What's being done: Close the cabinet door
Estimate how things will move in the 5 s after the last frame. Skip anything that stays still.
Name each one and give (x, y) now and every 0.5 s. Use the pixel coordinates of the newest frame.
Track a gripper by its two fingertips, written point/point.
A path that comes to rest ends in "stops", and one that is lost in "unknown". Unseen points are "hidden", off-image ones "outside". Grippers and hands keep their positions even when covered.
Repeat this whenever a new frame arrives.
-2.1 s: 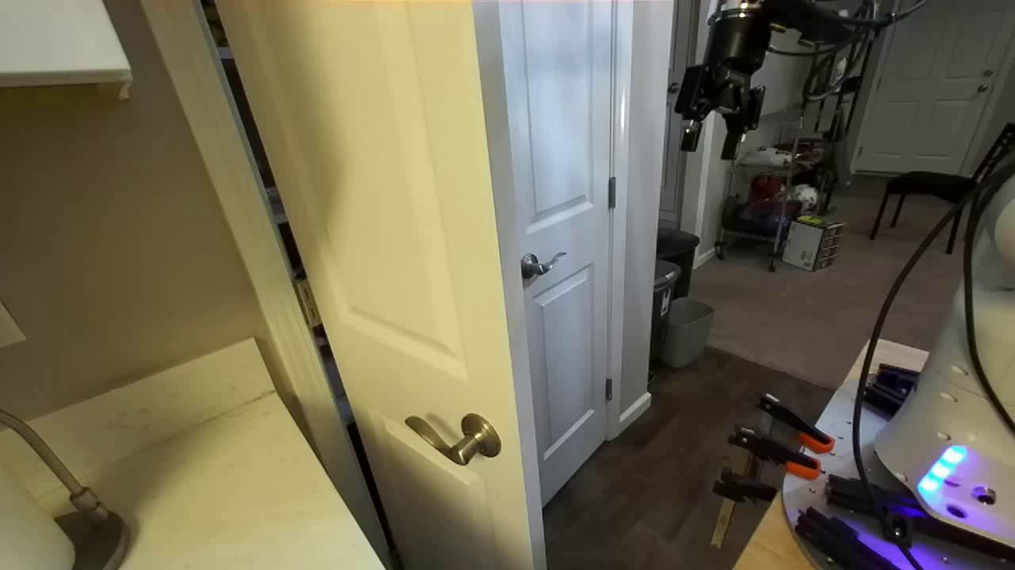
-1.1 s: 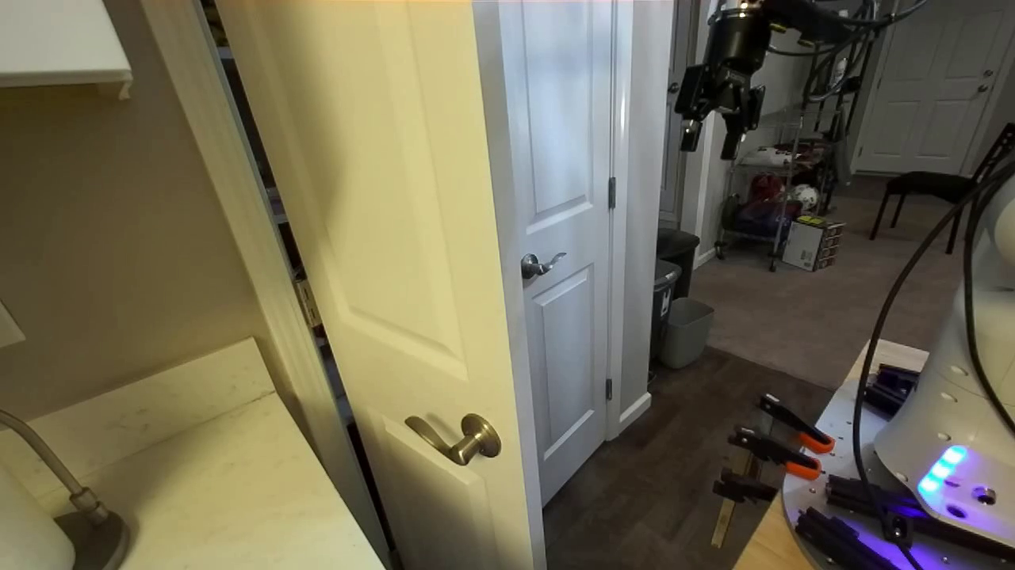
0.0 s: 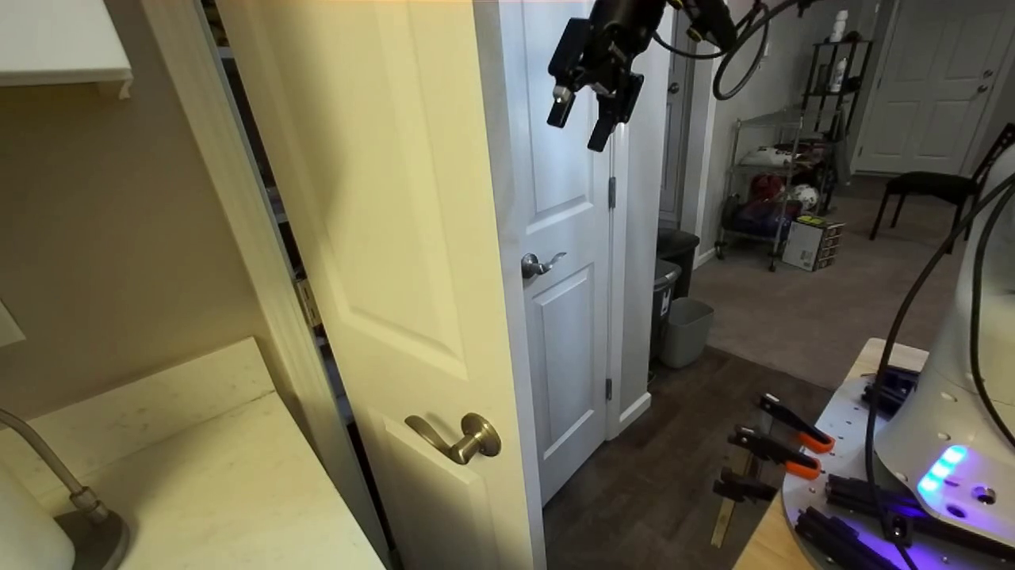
gripper: (595, 151)/(557, 130) (586, 158)/(567, 137) (585, 158)/(567, 137) (583, 158)/(565, 138) (570, 156)/(547, 139) (567, 162)/(532, 151) (529, 158)/(480, 150) (456, 147)/(395, 143) (450, 146)/(394, 157) (484, 128)/(436, 155) (508, 112)/(462, 140)

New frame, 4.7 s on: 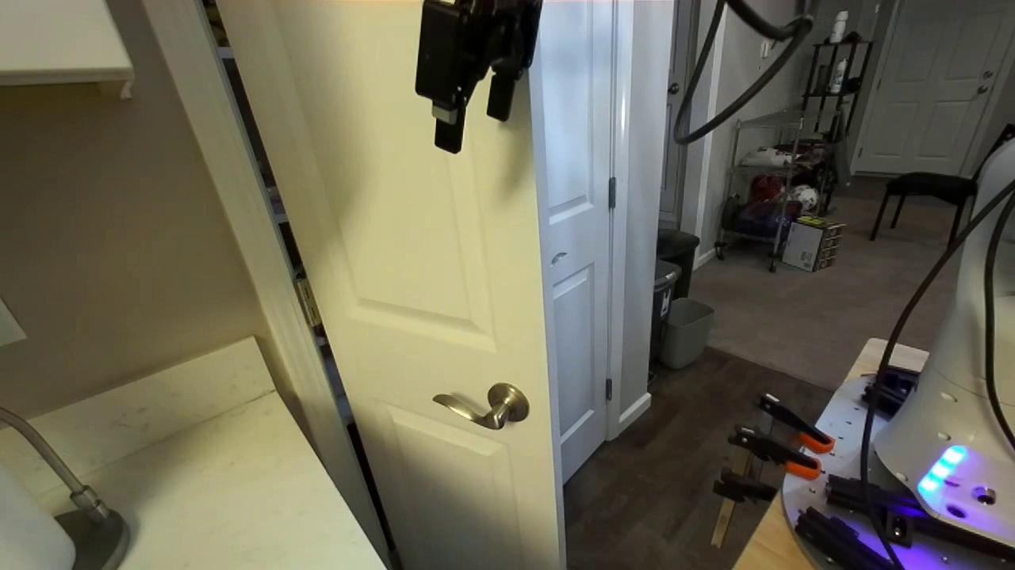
gripper: (496, 118)/(449, 147) (518, 106)/(472, 130) (538, 101)/(492, 119) (553, 92)/(512, 104) (548, 90)/(507, 96) (548, 101)/(505, 112) (569, 116)/(530, 141) (579, 101)/(543, 126) (577, 103)/(541, 128) (563, 106)/(524, 128) (569, 106)/(529, 129)

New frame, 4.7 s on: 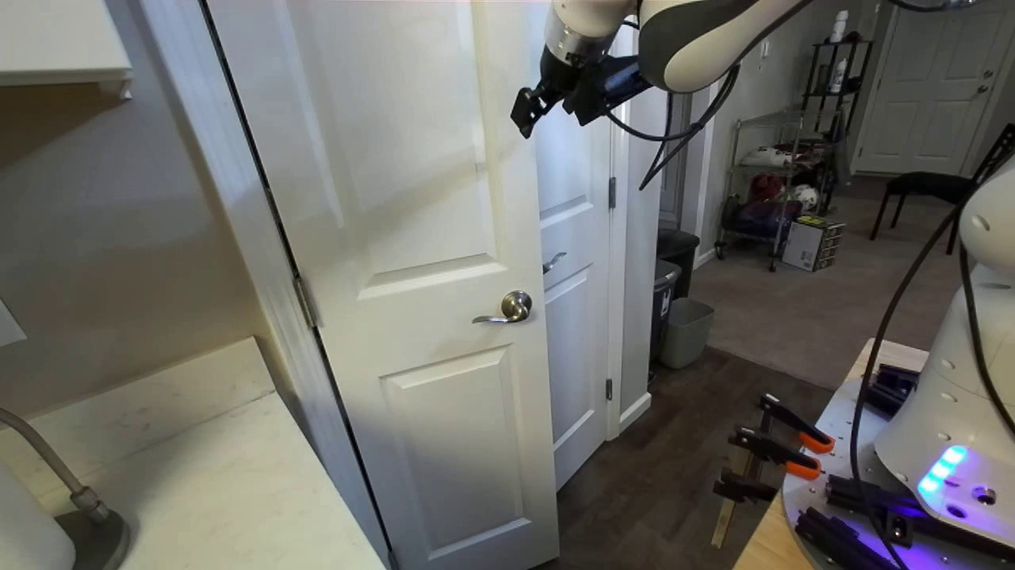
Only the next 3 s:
gripper: (565, 111)/(525, 133) (565, 102)/(525, 124) (548, 106)/(508, 126) (534, 104)/(496, 123) (527, 105)/(491, 123) (522, 109)/(487, 125) (530, 128)/(492, 140)

